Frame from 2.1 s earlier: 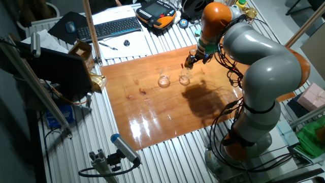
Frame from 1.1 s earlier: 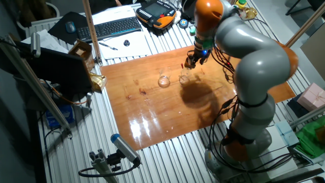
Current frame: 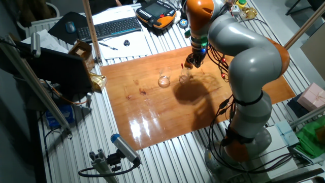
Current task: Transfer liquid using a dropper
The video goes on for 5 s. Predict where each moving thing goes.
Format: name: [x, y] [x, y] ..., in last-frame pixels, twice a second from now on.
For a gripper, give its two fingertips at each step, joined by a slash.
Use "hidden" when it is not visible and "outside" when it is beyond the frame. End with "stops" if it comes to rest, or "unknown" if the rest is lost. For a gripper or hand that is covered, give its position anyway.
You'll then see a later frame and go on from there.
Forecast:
gripper: [196, 66]/[196, 66] [196, 66]/[196, 66] [196, 66]/[196, 66] [187, 64]/[191, 62] [181, 63]/[186, 61] [179, 64]/[184, 61] [178, 65]/[183, 62] stops

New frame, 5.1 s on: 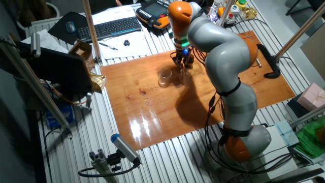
glass dropper with red bulb: [184, 72] [184, 72] [184, 72] [184, 72] [185, 71] [185, 70] [186, 66] [188, 62] [189, 58] [190, 56] [190, 55]
gripper: [179, 66]/[183, 64] [179, 66]/[183, 64] [179, 67]/[182, 65] [180, 66]/[181, 65] [180, 66]/[181, 66] [181, 64]/[181, 64] [183, 59]/[183, 59] [185, 51]/[186, 51] [187, 48]/[188, 48] [189, 47]/[190, 46] [191, 46]/[191, 46]

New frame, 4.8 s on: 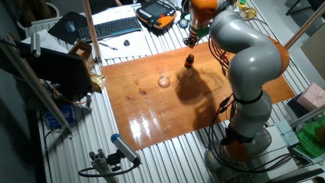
gripper: [191, 46]/[191, 46] [191, 46]/[191, 46] [191, 46]/[191, 46] [190, 47]/[191, 47] [190, 49]/[190, 49] [189, 51]/[190, 51] [189, 52]/[189, 52] [188, 53]/[189, 53] [187, 54]/[190, 52] [187, 55]/[190, 53] [186, 56]/[190, 54]

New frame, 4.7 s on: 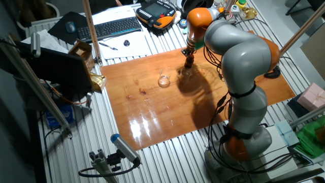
gripper: [187, 56]/[190, 54] [186, 57]/[189, 55] [187, 56]/[189, 55] [187, 56]/[189, 55] [187, 56]/[189, 55] [188, 55]/[189, 54] [188, 53]/[189, 52] [187, 50]/[188, 49] [187, 49]/[188, 48] [187, 49]/[188, 48] [185, 49]/[185, 49]

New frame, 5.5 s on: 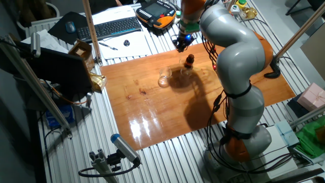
glass dropper with red bulb: [180, 58] [176, 61] [174, 63] [172, 64] [171, 65] [170, 66] [167, 70] [165, 74] stops
gripper: [179, 51]/[180, 51] [175, 56]/[176, 56] [174, 57]/[175, 57] [174, 57]/[174, 57] [173, 59]/[173, 59] [171, 60]/[172, 60] [169, 64]/[170, 64] [167, 68]/[168, 68] stops

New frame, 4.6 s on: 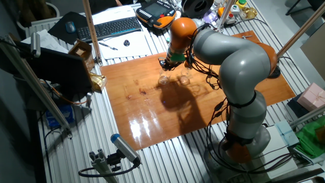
glass dropper with red bulb: [165, 75] [165, 75] [165, 75] [165, 75] [165, 75] [165, 75] [165, 75] [165, 74] [166, 73] [171, 69] [177, 65]
gripper: [165, 70]/[168, 69] [165, 70]/[168, 70] [166, 70]/[167, 70] [166, 70]/[167, 70] [166, 70]/[167, 70] [165, 70]/[168, 70] [165, 70]/[168, 70] [167, 69]/[167, 69] [167, 68]/[167, 68] [171, 63]/[172, 63] [177, 58]/[177, 58]

